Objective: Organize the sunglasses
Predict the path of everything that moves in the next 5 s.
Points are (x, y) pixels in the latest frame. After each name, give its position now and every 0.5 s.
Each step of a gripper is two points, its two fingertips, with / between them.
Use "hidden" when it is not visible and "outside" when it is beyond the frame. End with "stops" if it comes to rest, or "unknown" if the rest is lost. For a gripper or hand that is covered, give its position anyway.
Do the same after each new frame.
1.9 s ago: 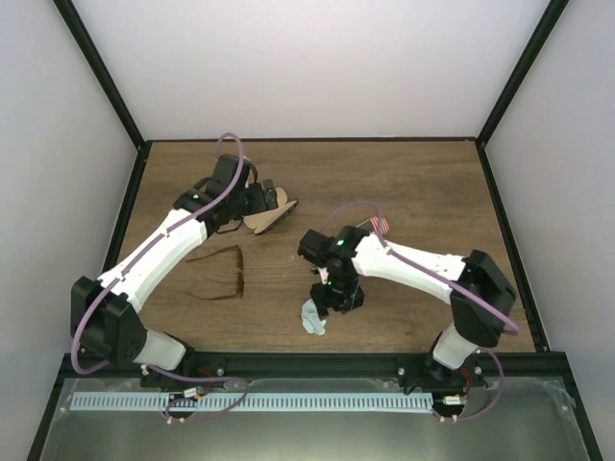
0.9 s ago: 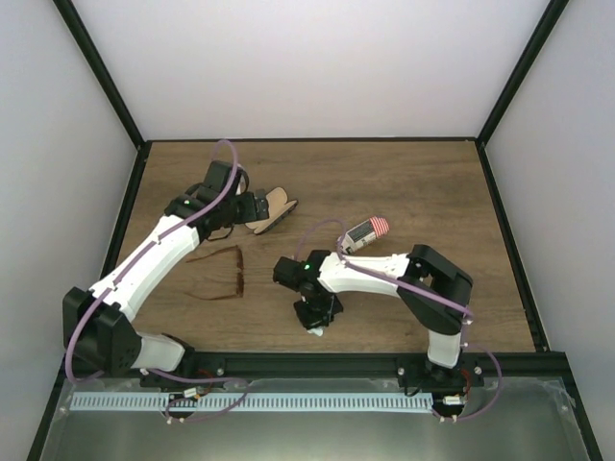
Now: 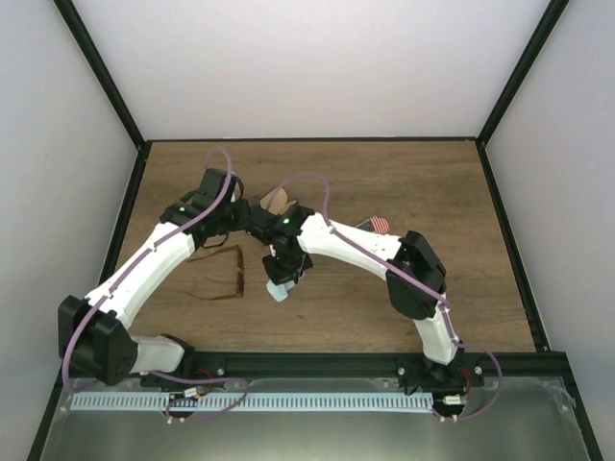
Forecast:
light blue cleaning cloth: (280, 288) (284, 285) (291, 290) (298, 298) (303, 303) (305, 304) (300, 310) stops
black glasses case with tan lining: (270, 211) (270, 211) (270, 211) (270, 211) (270, 211) (270, 211) (270, 211) (270, 211) (274, 215) (280, 220) (282, 222)
left gripper: (256, 210)/(258, 230) (238, 185)/(246, 208) (233, 179)/(243, 203) (238, 186)/(247, 210) (244, 194)/(251, 218) (249, 199)/(255, 222) (250, 197)/(256, 221) (251, 192)/(257, 214) (258, 199)/(263, 220) (266, 210)/(269, 231) (268, 215)/(271, 235)
right gripper: (277, 281)/(283, 280) (292, 289)/(298, 289) (304, 297)/(310, 298) (313, 308)/(319, 308) (312, 303)/(326, 302) (300, 297)/(319, 296) (295, 310)/(315, 308) (300, 212)/(304, 226) (302, 191)/(302, 210) (303, 206)/(302, 225) (306, 201)/(306, 220)

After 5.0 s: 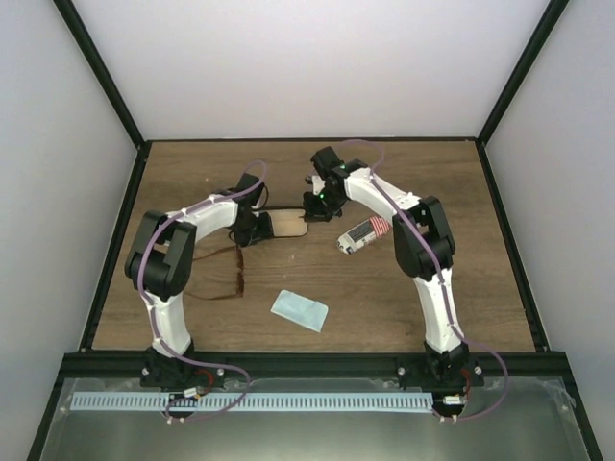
black glasses case with tan lining: (282, 222) (282, 222) (284, 224) (294, 231) (303, 228) (303, 225) (297, 213) stops
left gripper: (268, 215)/(271, 235) (269, 215)/(271, 235) (272, 213)/(274, 235) (276, 210)/(279, 234) (285, 213)/(286, 236) (290, 218)/(292, 240) (290, 215)/(293, 237) (281, 214)/(283, 236) (273, 237)/(274, 259) (268, 257)/(268, 279) (301, 207)/(296, 230)
right gripper: (307, 201)/(307, 219) (299, 192)/(298, 208) (294, 189)/(293, 206) (301, 180)/(302, 197) (300, 194)/(300, 211) (308, 200)/(308, 218) (315, 202)/(315, 222) (318, 243)/(314, 264) (308, 302)/(325, 314) (306, 329)/(334, 337) (333, 286)/(358, 300)

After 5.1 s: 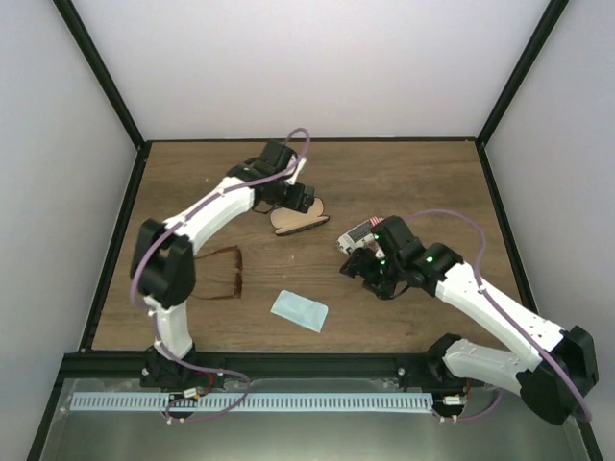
black glasses case with tan lining: (299, 217) (300, 217) (300, 218) (299, 220) (300, 226) (301, 227) (301, 227) (298, 228) (291, 234) (280, 246) (278, 247)
left gripper: (313, 189)/(307, 211) (314, 211)/(302, 230) (313, 221)/(301, 238) (314, 230)/(301, 247) (311, 247)/(297, 264) (314, 249)/(301, 268) (330, 225)/(322, 248) (336, 221)/(331, 242) (321, 237)/(314, 255) (302, 263)/(290, 280) (308, 262)/(295, 279)
right gripper: (341, 271)/(366, 287) (347, 270)/(373, 282) (352, 268)/(378, 278) (353, 267)/(380, 276) (350, 269)/(376, 277) (348, 270)/(374, 278) (348, 271)/(374, 278) (350, 274)/(376, 279) (351, 276)/(377, 280) (348, 275)/(374, 279) (348, 274)/(372, 277)

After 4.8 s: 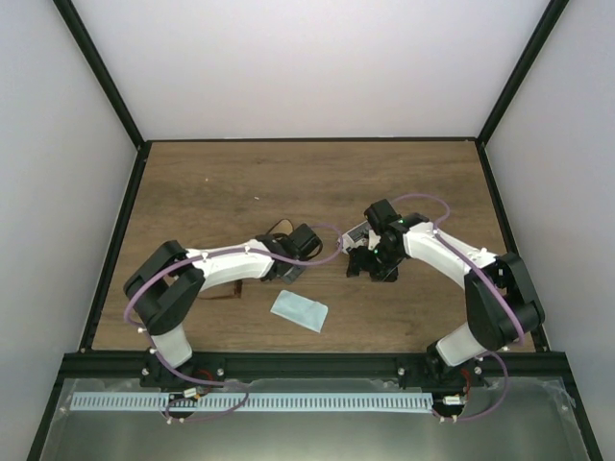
left gripper: (304, 268)/(290, 282) (315, 254)/(302, 273) (310, 239)/(301, 261) (281, 233)/(278, 253) (272, 250)/(271, 270) (286, 273)/(283, 296) (297, 290)/(293, 314) (302, 292)/(299, 315) (302, 291)/(300, 313) (294, 301)/(292, 312) (298, 302)/(296, 310)
right gripper: (348, 276)/(373, 279) (348, 270)/(372, 274) (334, 237)/(345, 250) (331, 235)/(329, 255) (330, 261)/(327, 283) stops

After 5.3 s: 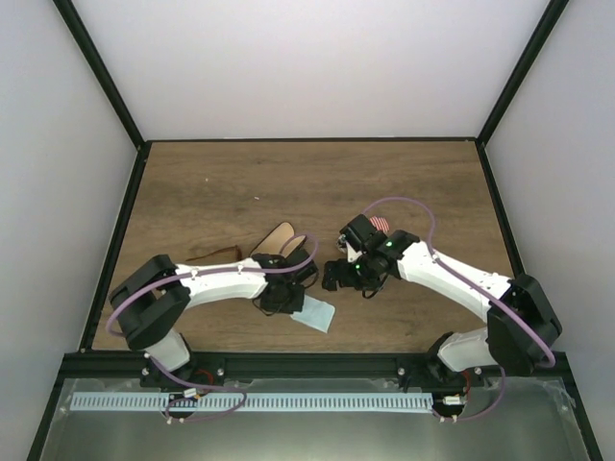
light blue cleaning cloth: (309, 312) (322, 272) (317, 226) (294, 229) (286, 246) (283, 253) (280, 256) (278, 257) (282, 259) stops
left gripper: (301, 302)/(299, 309) (323, 255)/(320, 261) (318, 209)/(314, 213) (291, 221)/(286, 225) (274, 245)/(269, 249) (274, 256)/(269, 260) (272, 265)/(267, 269) (271, 261)/(266, 265) (269, 261)/(248, 271) (273, 251)/(247, 264) (282, 237)/(256, 250)
right gripper: (327, 264)/(325, 288) (336, 229)/(333, 249) (337, 227)/(333, 242) (337, 229)/(333, 246) (336, 233)/(332, 251) (325, 223)/(318, 242) (299, 229)/(322, 239) (293, 233)/(313, 240) (305, 246)/(314, 250) (310, 254)/(315, 257) (309, 254)/(314, 258)

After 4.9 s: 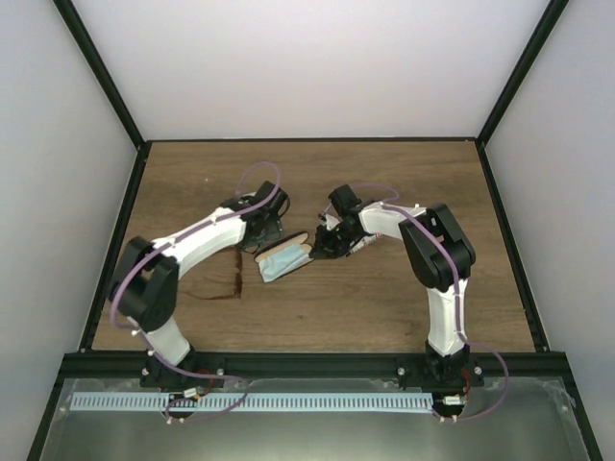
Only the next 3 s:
left gripper: (282, 236)/(256, 250) (287, 240)/(261, 250) (290, 243)/(263, 252) stops
right gripper: (309, 254)/(314, 257) (308, 255)/(313, 258) (309, 252)/(321, 258) (311, 246)/(326, 251) (310, 245)/(324, 250) (307, 251)/(320, 256) (305, 257)/(315, 262)

